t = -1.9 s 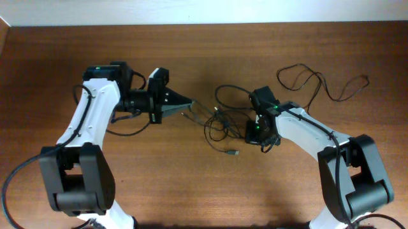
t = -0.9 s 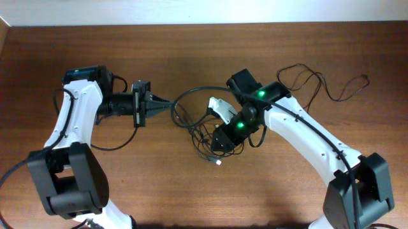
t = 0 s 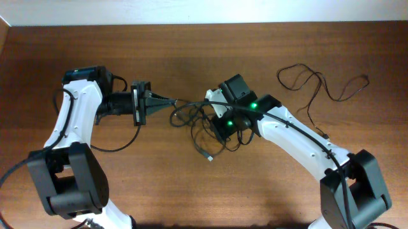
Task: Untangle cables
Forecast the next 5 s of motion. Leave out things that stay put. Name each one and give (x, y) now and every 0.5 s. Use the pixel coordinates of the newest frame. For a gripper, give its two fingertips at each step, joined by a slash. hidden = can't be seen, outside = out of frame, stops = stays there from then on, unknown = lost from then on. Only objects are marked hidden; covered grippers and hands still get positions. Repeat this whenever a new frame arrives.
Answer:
black cable with silver USB plug: (201, 127) (201, 122) (201, 130) (202, 130) (202, 129) (202, 127) (200, 128) (199, 126) (198, 126) (196, 127) (178, 113)
black cable with grey USB plug: (219, 132) (221, 129) (215, 144) (215, 144) (216, 146) (219, 148) (209, 146) (205, 144) (203, 142) (203, 143) (200, 137)
robot's left gripper: (174, 101)/(174, 101) (172, 96)/(172, 96) (156, 113)/(166, 100) (181, 134)/(193, 127) (197, 132)/(197, 132) (187, 130)/(187, 130) (172, 131)/(188, 125) (186, 135)/(196, 128) (190, 132)/(198, 126) (195, 140)/(195, 140) (166, 93)/(166, 93)
robot's right gripper: (212, 128)/(212, 128) (213, 124)/(213, 124) (208, 137)/(208, 137) (209, 137)/(209, 137) (210, 137)/(210, 137) (226, 139)/(226, 139) (203, 136)/(203, 136) (198, 126)/(199, 126) (196, 122)/(196, 122) (199, 120)/(199, 120) (230, 124)/(230, 124)

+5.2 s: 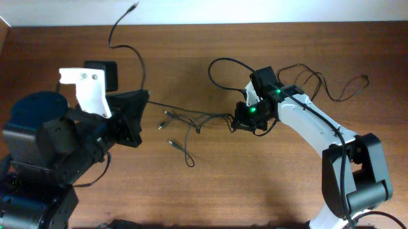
black cable with silver USB plug: (168, 102) (180, 148) (179, 148) (177, 156) (171, 157) (168, 157) (168, 157) (168, 156) (168, 156) (167, 157) (164, 154)
black cable with grey USB plug: (198, 131) (208, 148) (207, 148) (207, 148) (203, 152) (201, 154) (201, 154) (202, 155) (203, 157) (196, 165) (190, 159)
robot's left gripper: (144, 92)/(144, 92) (147, 116)/(147, 116) (142, 122)/(142, 122) (133, 151)/(159, 149) (118, 139)/(146, 124) (115, 138)/(142, 121) stops
robot's right gripper: (234, 125)/(234, 125) (236, 133)/(256, 137) (225, 144)/(241, 144) (227, 143)/(243, 143) (197, 161)/(213, 152) (189, 161)/(196, 155) (191, 157)/(203, 146) (179, 147)/(192, 132) (191, 159)/(206, 142) (180, 172)/(192, 157) (188, 157)/(188, 157)

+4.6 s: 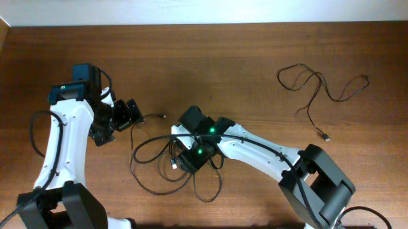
black cable with silver USB plug: (166, 157) (164, 153) (165, 154) (168, 160) (178, 161) (180, 161) (180, 161) (180, 161) (180, 161) (180, 161) (182, 158)
black cable with grey USB plug: (194, 167) (189, 158) (200, 122) (194, 152) (223, 111) (344, 88) (330, 111) stops
robot's left gripper: (115, 138)/(142, 121) (115, 138)/(142, 121) (115, 138)/(142, 121) (115, 138)/(142, 121) (115, 138)/(142, 121) (115, 138)/(142, 121) (115, 138)/(142, 121) (115, 138)/(142, 121) (105, 139)/(130, 118) (100, 156)/(123, 132) (147, 161)/(171, 148)
robot's right gripper: (182, 167)/(193, 156) (186, 151)/(186, 151) (185, 109)/(185, 108) (188, 129)/(189, 129) (215, 92)/(215, 92) (362, 63)/(363, 63) (322, 88)/(350, 103) (275, 115)/(302, 123) (184, 163)/(203, 156) (178, 165)/(201, 161) (178, 162)/(203, 161)

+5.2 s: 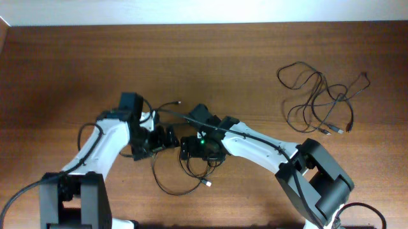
black cable with silver USB plug: (184, 157) (178, 156) (177, 155) (176, 154) (175, 153) (175, 152) (177, 151) (177, 152) (187, 151) (211, 139) (250, 111)
robot's left gripper: (153, 156)/(178, 146) (93, 135)/(117, 114) stops
robot's right gripper: (181, 156)/(206, 157) (155, 158)/(180, 159) (153, 142)/(180, 146) (165, 147)/(185, 145) (164, 158)/(188, 154) (160, 156)/(176, 153) (154, 153)/(176, 151) (150, 146)/(178, 143) (173, 154)/(175, 154) (183, 115)/(183, 115) (270, 72)/(270, 72)

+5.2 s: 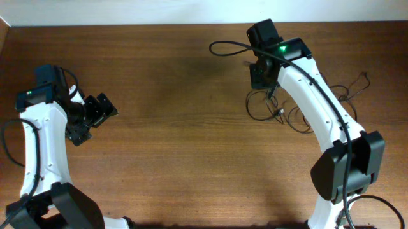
black cable with silver USB plug: (266, 99) (260, 102) (255, 105) stops
robot's left gripper: (92, 135)/(116, 114) (92, 135)/(116, 114) (92, 135)/(116, 114) (66, 141)/(99, 119) (94, 116)/(132, 121) (106, 133)/(137, 130) (119, 139)/(152, 140) stops
robot's right gripper: (265, 80)/(272, 79) (256, 82)/(288, 79) (256, 82)/(288, 79) (257, 83)/(288, 79) (257, 83)/(288, 79) (257, 83)/(288, 79) (257, 83)/(288, 79) (251, 82)/(283, 77) (343, 120)/(398, 118) (372, 196)/outside (347, 134)/(387, 136)

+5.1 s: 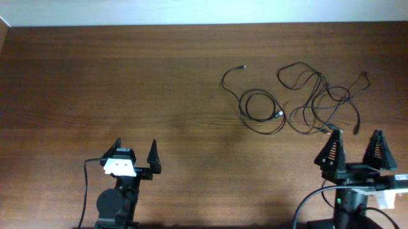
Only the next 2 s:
robot's right gripper: (340, 130)/(379, 131) (294, 138)/(327, 137) stops

